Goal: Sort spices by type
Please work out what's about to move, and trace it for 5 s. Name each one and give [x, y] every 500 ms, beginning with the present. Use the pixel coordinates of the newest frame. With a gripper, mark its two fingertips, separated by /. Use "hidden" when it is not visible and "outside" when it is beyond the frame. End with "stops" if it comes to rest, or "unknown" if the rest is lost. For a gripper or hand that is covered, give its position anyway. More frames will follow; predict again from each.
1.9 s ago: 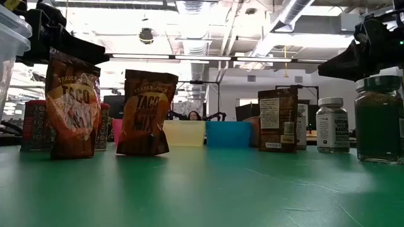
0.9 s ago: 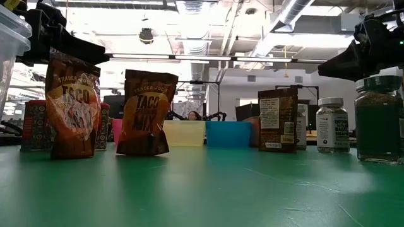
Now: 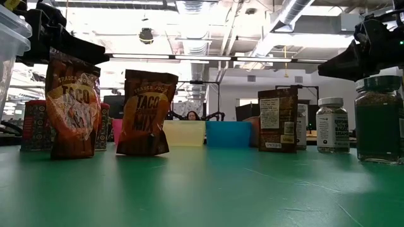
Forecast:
white-lidded bagel seasoning jar: [296, 127] [296, 127] [296, 127] [296, 127] [296, 127] [296, 127] [296, 127] [295, 127] [299, 123] [301, 118] [303, 112]
orange plastic bin: [270, 132] [270, 132] [270, 132] [270, 132] [270, 132] [270, 132] [270, 132] [270, 132] [283, 131] [283, 128] [282, 125]
robot's left gripper: [106, 62]/[103, 57] [106, 62]/[103, 53] [107, 51]/[104, 39] [104, 39]/[103, 27] [112, 55]/[115, 48] [123, 61]/[127, 56] stops
robot's right gripper: [318, 69]/[319, 73] [318, 69]/[319, 73] [317, 59]/[318, 66] [317, 37]/[316, 43] [301, 62]/[304, 66] [287, 95]/[292, 96] [288, 106]/[292, 107] [287, 120]/[290, 120] [292, 111]/[294, 111] [294, 102]/[295, 103] [298, 102]/[295, 102]

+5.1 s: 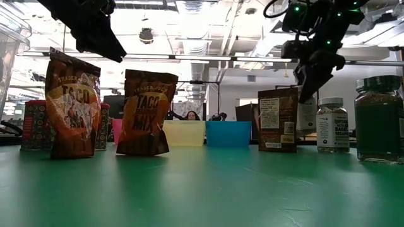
white-lidded bagel seasoning jar: [304, 111] [305, 121] [305, 126] [302, 125] [296, 115] [290, 104] [284, 95] [278, 93] hidden hidden hidden
orange plastic bin: [282, 124] [284, 129] [285, 132] [285, 132] [285, 132] [285, 132] [285, 132] [284, 132] [283, 131] [278, 131] [275, 132]
robot's right gripper: [299, 102]/[296, 103] [302, 111]/[298, 111] [302, 112]/[298, 111] [303, 108]/[296, 106] [305, 110]/[299, 109] [302, 105]/[296, 104] [279, 80]/[277, 80] [271, 81]/[275, 81] [266, 110]/[271, 107] [262, 110]/[266, 108] [272, 115]/[276, 113]

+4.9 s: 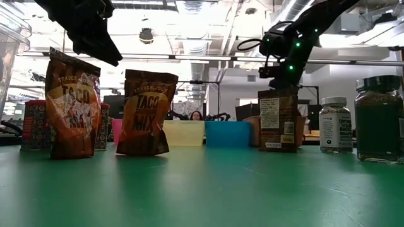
white-lidded bagel seasoning jar: [335, 125] [335, 125] [335, 125] [335, 125] [335, 125] [336, 125] [335, 125] [331, 119] [321, 108] [298, 108] [275, 108]
robot's left gripper: [119, 62]/[122, 58] [119, 62]/[122, 58] [121, 60]/[124, 56] [134, 52]/[139, 46] [139, 53]/[145, 50] [139, 56]/[145, 51] [139, 58]/[143, 54] [138, 59]/[143, 55] [138, 60]/[143, 54] [138, 57]/[142, 49] [139, 49]/[142, 40]
robot's right gripper: [273, 115]/[277, 113] [271, 114]/[275, 112] [292, 85]/[300, 89] [321, 84]/[328, 87] [324, 93]/[333, 96] [324, 104]/[331, 105] [335, 118]/[339, 117] [336, 117]/[339, 116] [308, 93]/[315, 88] [273, 80]/[280, 79] [264, 101]/[270, 101]

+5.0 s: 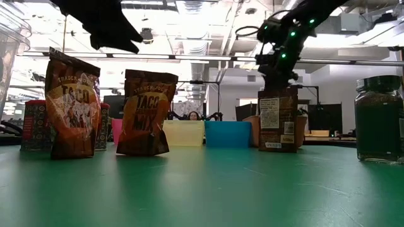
brown taco mix pouch: [146, 113] [146, 113] [146, 113] [146, 113] [146, 113] [146, 113] [146, 113] [146, 113] [148, 110] [153, 97] [146, 97]
robot's left gripper: [139, 49]/[142, 40] [139, 62]/[143, 55] [141, 60]/[144, 54] [148, 48]/[146, 37] [159, 59]/[157, 49] [165, 61]/[165, 51] [164, 61]/[163, 50] [161, 73]/[158, 62] [152, 105]/[147, 103] [158, 80]/[158, 80] [146, 86]/[146, 86]
robot's right gripper: [264, 101]/[270, 101] [261, 115]/[268, 115] [261, 112]/[268, 111] [257, 76]/[264, 79] [254, 68]/[260, 73] [263, 60]/[269, 65] [269, 60]/[273, 65] [272, 65]/[277, 69] [272, 71]/[277, 75] [272, 69]/[277, 74] [273, 66]/[277, 72]

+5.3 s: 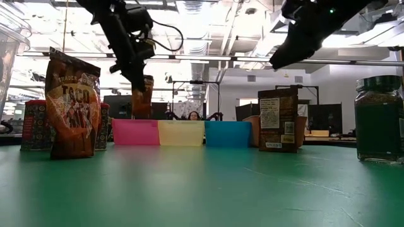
brown taco mix pouch: [142, 97] [144, 116] [143, 123] stops
brown taco mix pouch: [73, 107] [73, 107] [73, 107] [73, 107] [73, 107] [73, 107] [73, 107] [73, 107] [79, 106] [121, 90] [171, 69]
robot's left gripper: [144, 91]/[144, 91] [145, 111]/[145, 111] [140, 112]/[141, 112] [148, 100]/[151, 101] [174, 85]/[175, 83] [122, 58]/[106, 46] [99, 50]/[111, 35] [76, 67]/[92, 59] [85, 75]/[87, 72] [135, 65]/[135, 65] [174, 48]/[174, 48]
robot's right gripper: [270, 62]/[274, 68] [271, 60]/[274, 66] [271, 59]/[273, 66] [270, 58]/[273, 65] [276, 70]/[279, 74] [276, 75]/[281, 78] [274, 73]/[278, 76] [272, 71]/[275, 73] [272, 72]/[275, 74] [271, 81]/[274, 82] [270, 80]/[273, 82]

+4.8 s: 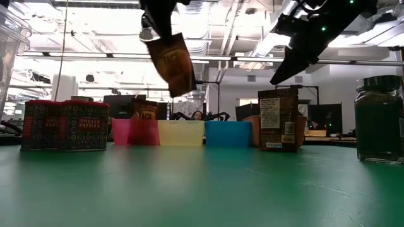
brown taco mix pouch: [174, 65] [166, 75] [155, 96] [142, 119] stops
brown pouch with nutrition label: [278, 120] [278, 120] [278, 120] [278, 120] [278, 120] [278, 120] [278, 120] [277, 120] [277, 120] [278, 120] [278, 110]
robot's left gripper: [170, 46]/[170, 46] [165, 61]/[165, 61] [150, 81]/[150, 81] [142, 102]/[142, 102] [146, 103]/[146, 103] [147, 105]/[147, 106] [171, 77]/[172, 77] [192, 75]/[191, 73] [201, 75]/[200, 73] [203, 71]/[201, 68] [237, 74]/[236, 69]
robot's right gripper: [271, 82]/[274, 83] [270, 80]/[273, 82] [268, 77]/[271, 80] [268, 75]/[271, 79] [268, 75]/[272, 79] [268, 75]/[272, 79] [271, 80]/[275, 82] [282, 89]/[283, 92] [290, 84]/[289, 88] [284, 104]/[283, 104] [283, 93]/[283, 93]

